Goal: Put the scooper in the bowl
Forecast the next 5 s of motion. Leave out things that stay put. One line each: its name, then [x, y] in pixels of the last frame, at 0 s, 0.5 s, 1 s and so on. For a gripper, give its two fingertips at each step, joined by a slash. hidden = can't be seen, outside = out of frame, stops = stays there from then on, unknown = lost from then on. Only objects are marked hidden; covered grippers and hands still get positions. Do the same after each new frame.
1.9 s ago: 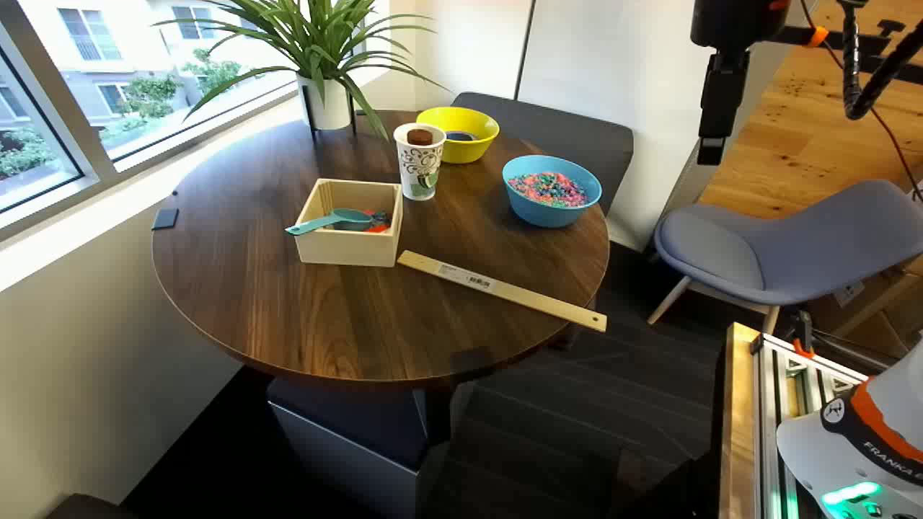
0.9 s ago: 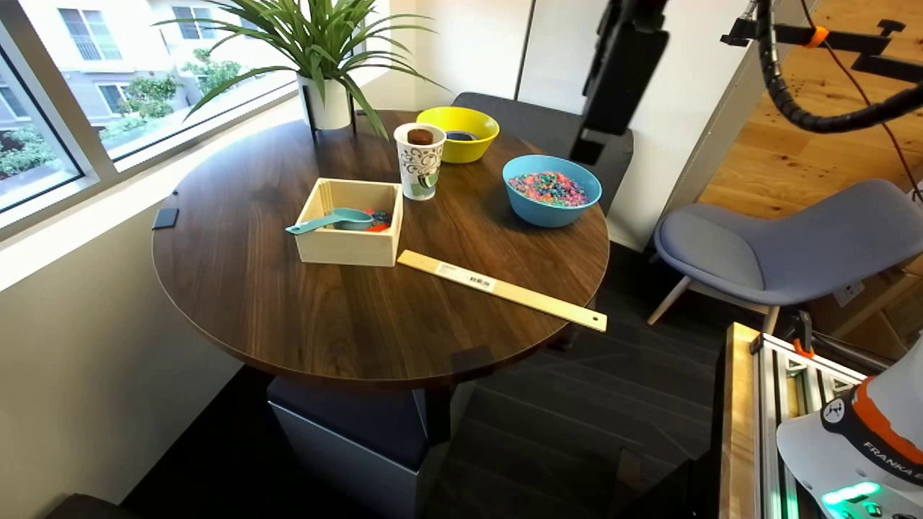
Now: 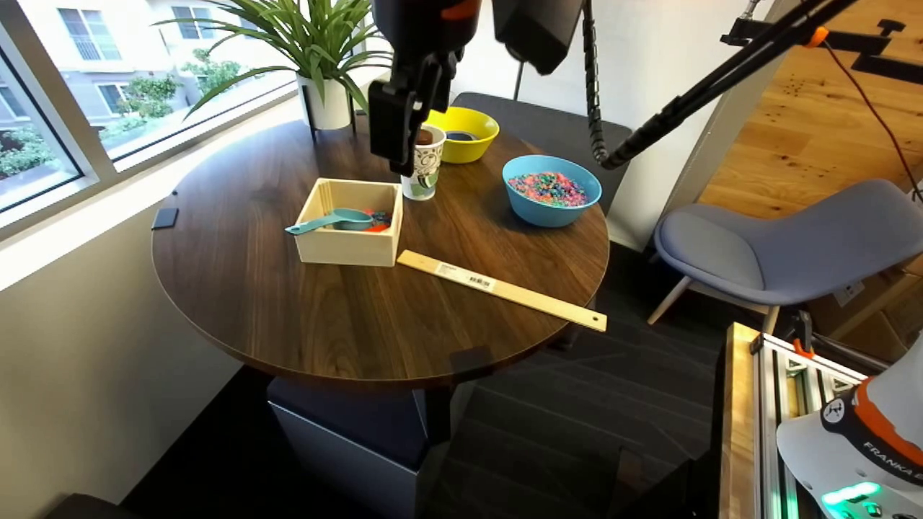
teal plastic scooper: [337, 221] [337, 221] hidden hidden hidden hidden [337, 221] [337, 221] hidden hidden [344, 141]
gripper: [435, 107]/[403, 166] [362, 172]/[323, 229] [333, 193]/[298, 255] [330, 185]/[303, 251] [314, 193]/[302, 256] [309, 195]/[303, 249] [304, 213]/[301, 240] [300, 219]/[298, 239] [294, 211]/[294, 217] [283, 175]/[281, 181] [305, 93]/[302, 99]

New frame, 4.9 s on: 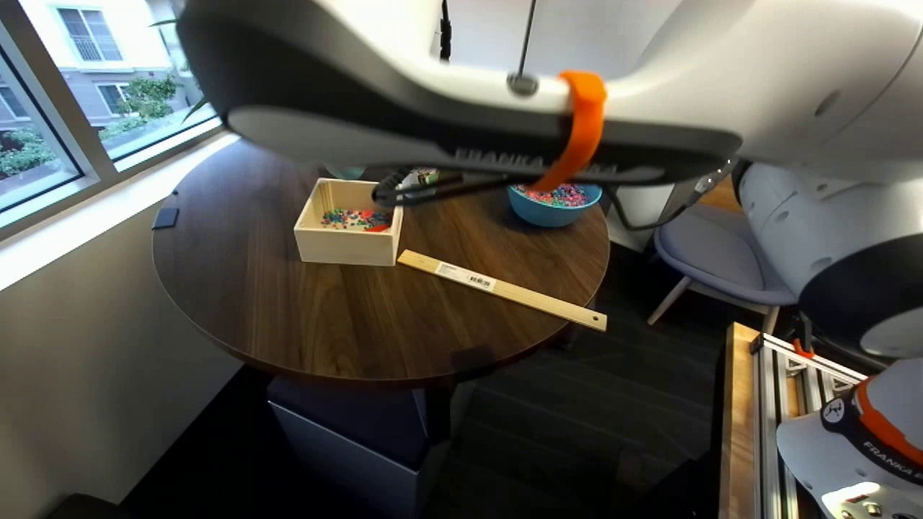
teal plastic scooper: [339, 147] [381, 98] [496, 104] [506, 109] [539, 121] [575, 134] [610, 147] [615, 146] [620, 148] [605, 189] [590, 182]
gripper: [301, 107]/[298, 112] [359, 20]/[356, 24] [474, 39]/[471, 42] [484, 46]/[481, 49] [508, 63]/[505, 65] [537, 83]/[533, 85] [583, 106]/[580, 110] [587, 131]/[584, 135] [592, 99]/[588, 103] [586, 144]/[581, 147] [587, 131]/[583, 133]

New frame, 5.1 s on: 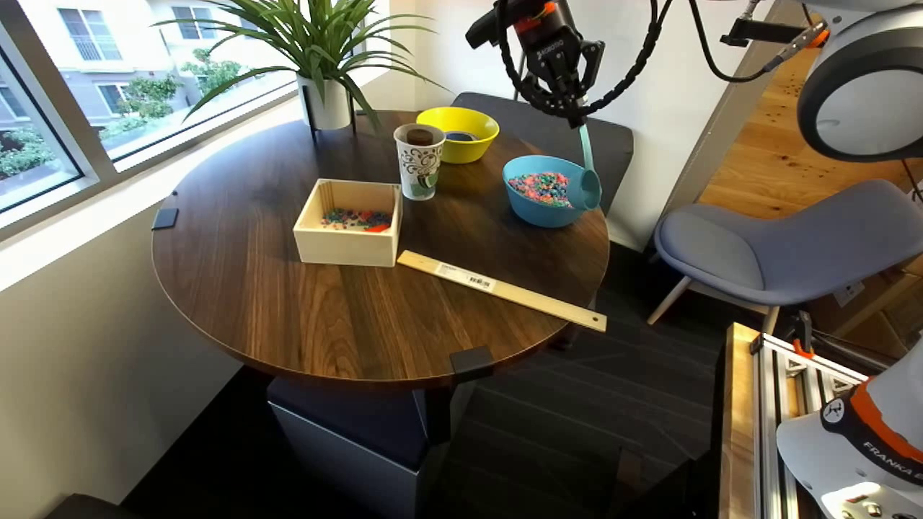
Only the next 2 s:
teal plastic scooper: [586, 176] [571, 165] [577, 163] [569, 178] [562, 178]

